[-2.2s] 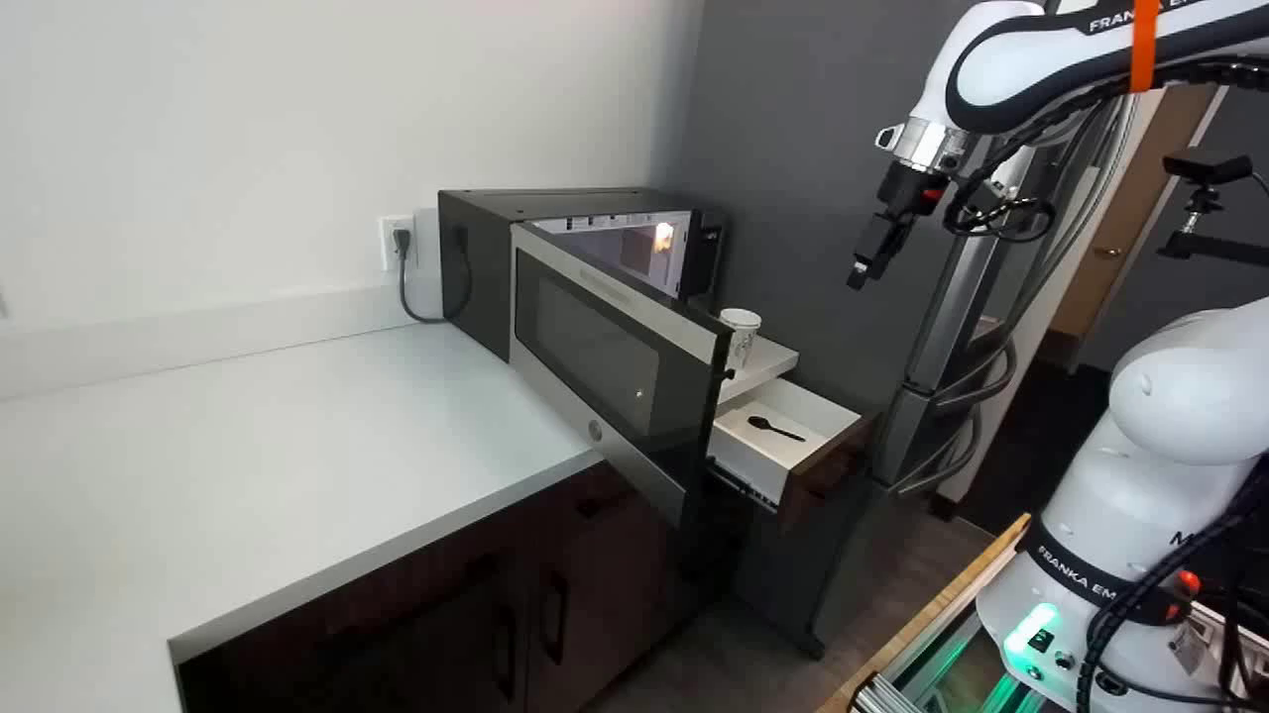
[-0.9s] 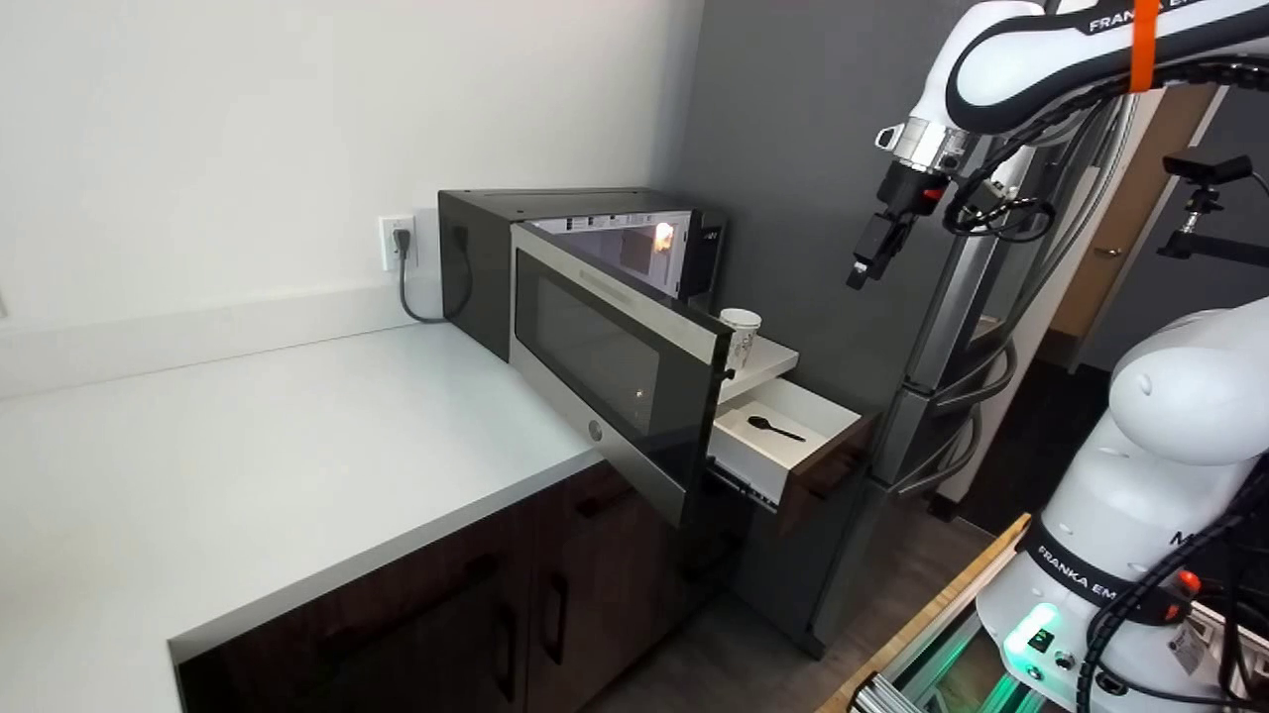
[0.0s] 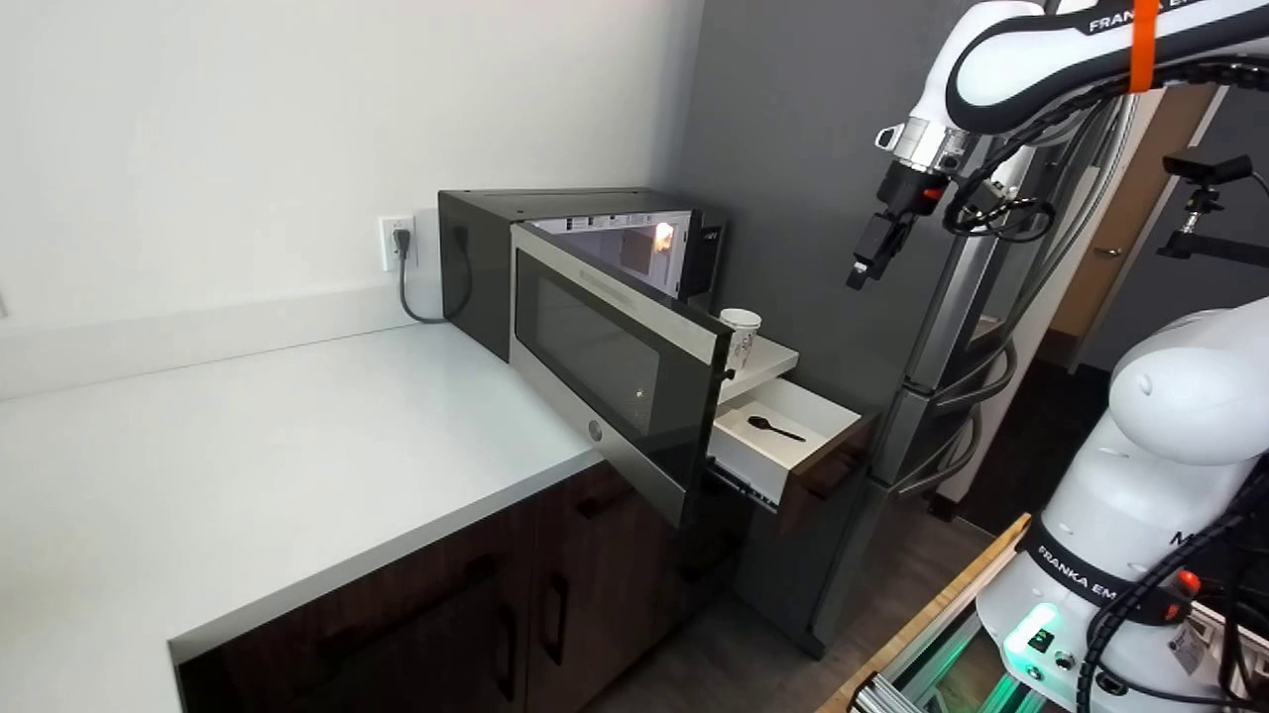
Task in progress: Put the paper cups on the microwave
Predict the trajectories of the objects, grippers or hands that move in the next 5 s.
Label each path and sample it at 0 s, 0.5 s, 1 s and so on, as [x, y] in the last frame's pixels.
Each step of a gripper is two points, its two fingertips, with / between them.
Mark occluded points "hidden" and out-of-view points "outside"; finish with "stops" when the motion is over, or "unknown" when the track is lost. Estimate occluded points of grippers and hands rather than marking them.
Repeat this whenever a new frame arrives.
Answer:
white patterned paper cups: [736, 339] [736, 339] [736, 339] [736, 339] [736, 339] [736, 339] [736, 339] [736, 339] [736, 338] [732, 321] [711, 252]
gripper: [872, 278]/[854, 288] [841, 272]/[808, 274] [790, 288]/[748, 283] [776, 298]/[734, 288] [784, 297]/[742, 288] [795, 309]/[754, 300] [784, 322]/[755, 314] [775, 327]/[754, 321] [764, 329]/[759, 327] [760, 314]/[758, 313] [738, 234]/[735, 234]

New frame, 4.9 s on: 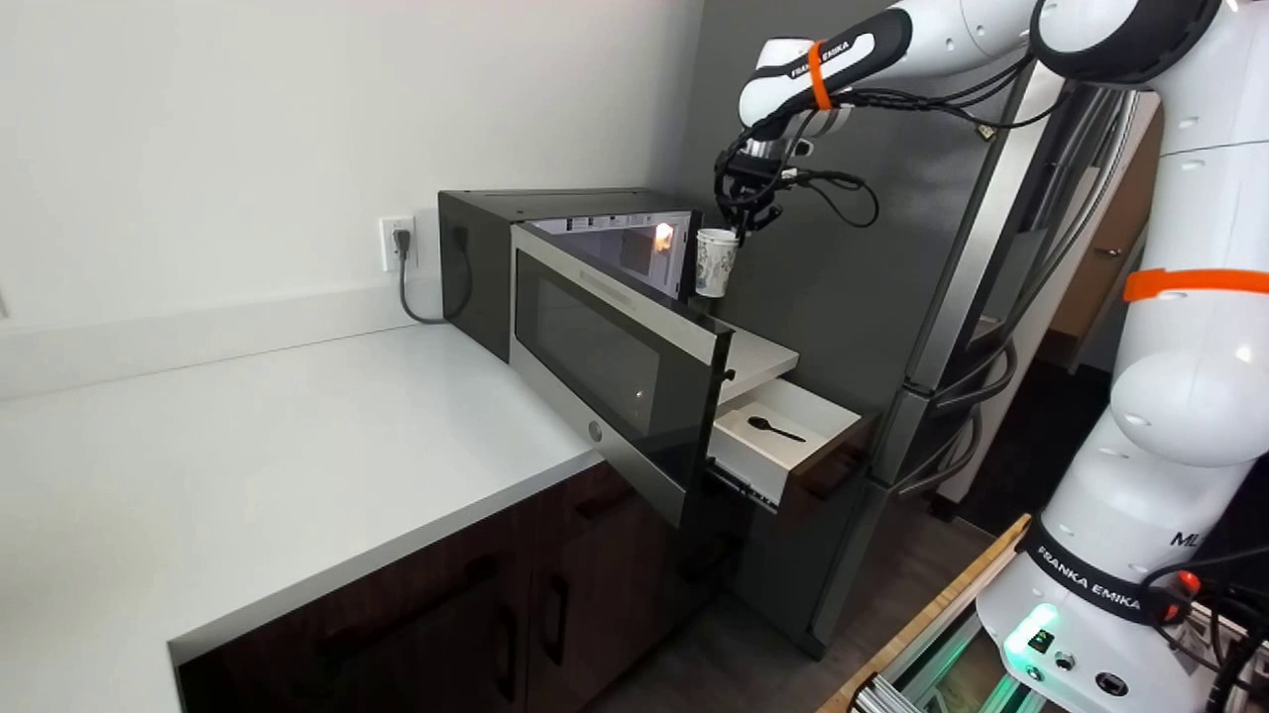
white patterned paper cups: [714, 261] [694, 201] [684, 191] [673, 183] [652, 169] [640, 169] stops
gripper: [741, 246]/[739, 246] [720, 178]/[718, 178] [713, 175]/[711, 175] [700, 165]/[698, 165] [679, 152]/[677, 151] [667, 158]/[665, 157] [660, 161]/[658, 160] [659, 162]/[657, 161] [661, 163]/[659, 162] [662, 164]/[660, 163] [672, 169]/[651, 159]

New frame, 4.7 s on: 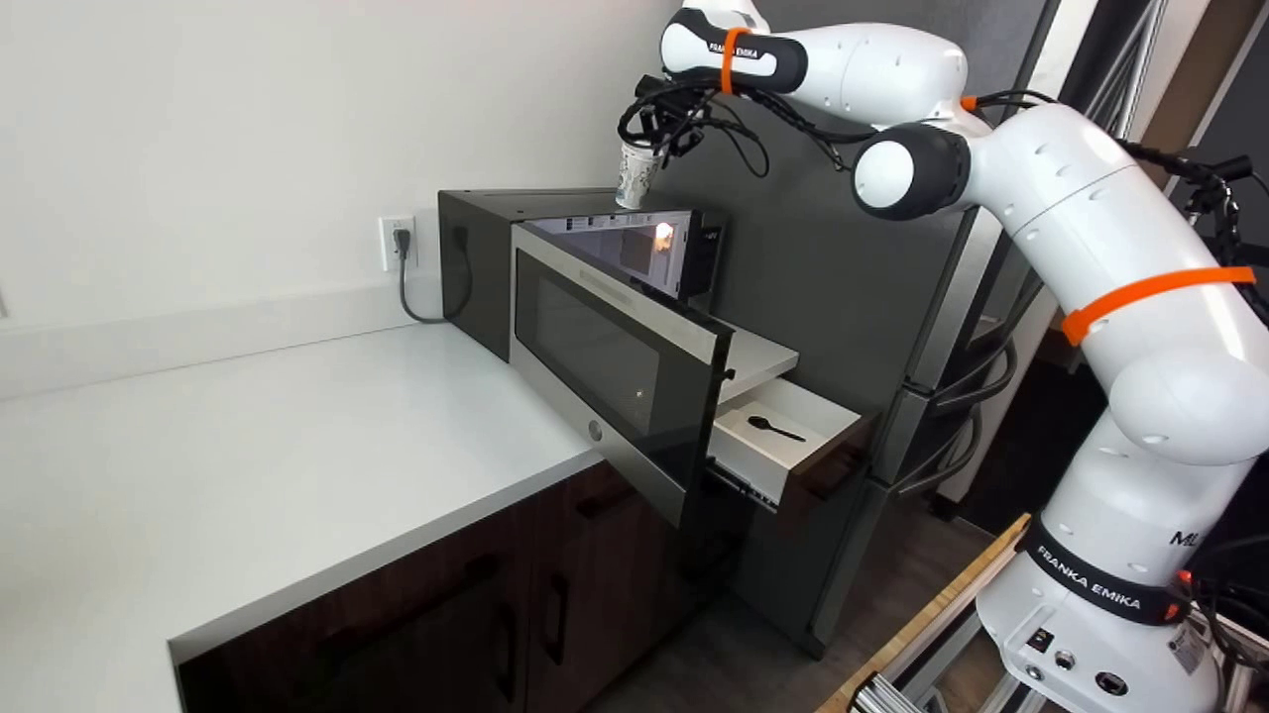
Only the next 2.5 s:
gripper: [665, 166]/[657, 162] [672, 169]/[651, 159] [676, 167]/[647, 152] [673, 155]/[638, 134] [670, 122]/[630, 102] [719, 88]/[677, 76]

